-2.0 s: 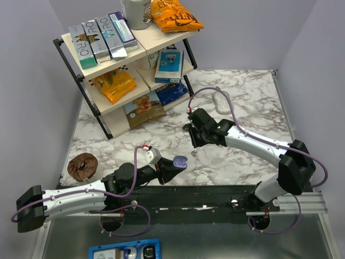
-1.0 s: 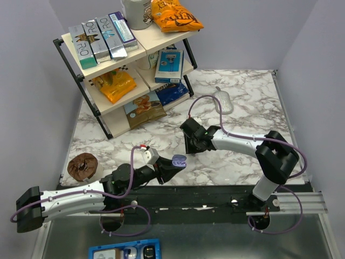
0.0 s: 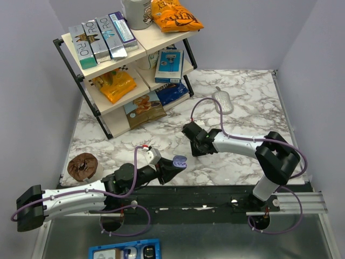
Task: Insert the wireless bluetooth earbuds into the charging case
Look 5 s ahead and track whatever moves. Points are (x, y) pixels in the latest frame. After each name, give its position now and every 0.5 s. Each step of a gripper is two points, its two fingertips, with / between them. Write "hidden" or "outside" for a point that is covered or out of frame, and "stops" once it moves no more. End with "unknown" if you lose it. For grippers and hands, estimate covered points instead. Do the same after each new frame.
robot's right gripper: (196, 153)/(197, 153) (198, 152)/(198, 152) (198, 156)/(198, 156) (197, 158)/(200, 153) (195, 147)/(204, 140) (194, 145)/(199, 147) (196, 152)/(201, 154) (198, 153)/(203, 154) (202, 153)/(203, 154) (199, 150)/(199, 150) (198, 155)/(202, 151)

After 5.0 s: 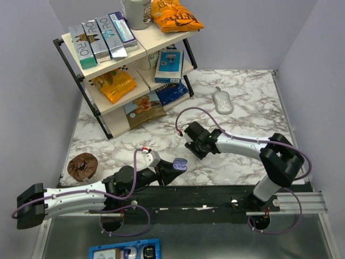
robot's right gripper: (198, 155)/(202, 151) (196, 141)/(202, 137) (192, 148)/(196, 148) (196, 151)/(200, 151) (195, 151)/(201, 150) (193, 150)/(199, 149) (193, 150)/(198, 149) (194, 149)/(198, 149) (196, 149)/(197, 149) (199, 150)/(199, 150) (199, 144)/(199, 144)

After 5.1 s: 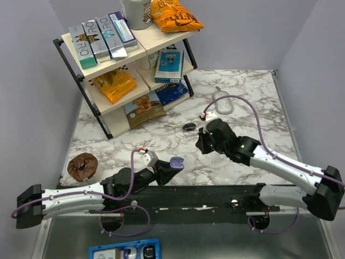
lavender earbud charging case: (177, 162) (172, 152) (180, 155) (187, 163) (189, 167) (190, 171) (192, 171) (192, 170) (193, 172) (193, 170) (192, 168)
small purple earbud: hidden (191, 150) (192, 166) (194, 173) (190, 172) stops
robot's left gripper: (177, 165)/(180, 169) (172, 154)/(176, 158) (181, 152)/(183, 157) (188, 164)/(187, 170) (190, 170)/(189, 176) (193, 173)/(191, 179) (193, 172)/(192, 178) (194, 170)/(193, 177) (195, 173)/(194, 179) (195, 170)/(194, 177) (194, 169)/(194, 176)
robot's right gripper: (197, 144)/(197, 144) (189, 152)/(189, 152) (196, 173)/(196, 173) (196, 175)/(196, 175) (191, 174)/(191, 174) stops

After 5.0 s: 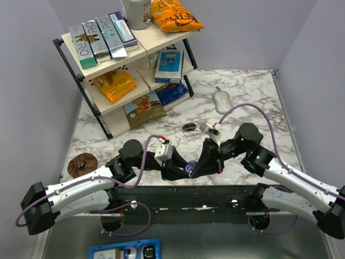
lavender earbud charging case: (192, 168) (187, 159) (172, 153) stops
small purple earbud: (190, 174) (195, 156) hidden hidden hidden hidden hidden (186, 146) hidden hidden hidden
robot's left gripper: (194, 169)/(194, 176) (188, 161)/(189, 166) (172, 155)/(174, 160) (171, 156)/(174, 161) stops
robot's right gripper: (191, 175)/(191, 175) (196, 159)/(196, 159) (200, 137)/(200, 137) (197, 151)/(197, 151) (183, 145)/(183, 145) (183, 147)/(183, 147) (183, 148)/(184, 147) (183, 141)/(186, 137) (181, 145)/(185, 144) stops

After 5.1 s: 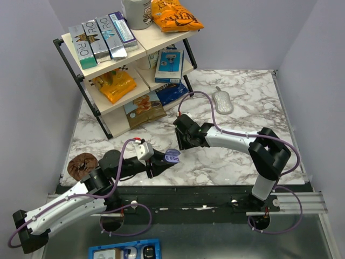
robot's right gripper: (180, 147)/(187, 145) (182, 147)/(188, 145) (181, 147)/(187, 145) (180, 147)/(186, 145) (183, 148)/(189, 147) (188, 147)/(189, 147) (185, 154)/(188, 151) (182, 149)/(188, 145) (180, 153)/(185, 150) (182, 153)/(187, 151) (183, 153)/(187, 151)

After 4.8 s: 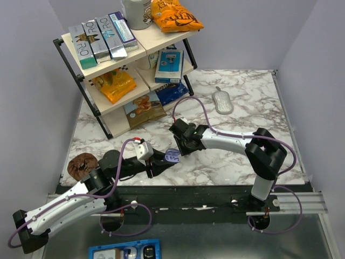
lavender earbud charging case: (172, 155) (172, 155) (172, 155) (172, 155) (172, 155) (182, 161) (191, 166) (193, 172) (196, 178) stops
small purple earbud: hidden hidden hidden hidden (193, 159) (197, 174) (200, 187) (196, 184) (192, 181) stops
robot's left gripper: (173, 157)/(175, 163) (173, 157)/(175, 163) (173, 157)/(175, 163) (173, 157)/(175, 163) (172, 156)/(174, 161) (186, 163)/(186, 169) (192, 167)/(191, 174) (196, 174)/(195, 180) (199, 178)/(197, 185) stops
robot's right gripper: (183, 153)/(188, 151) (184, 154)/(188, 152) (187, 152)/(187, 152) (191, 152)/(191, 152) (193, 161)/(193, 161) (199, 187)/(199, 187) (202, 190)/(202, 190) (196, 185)/(196, 185) (193, 183)/(193, 183) stops

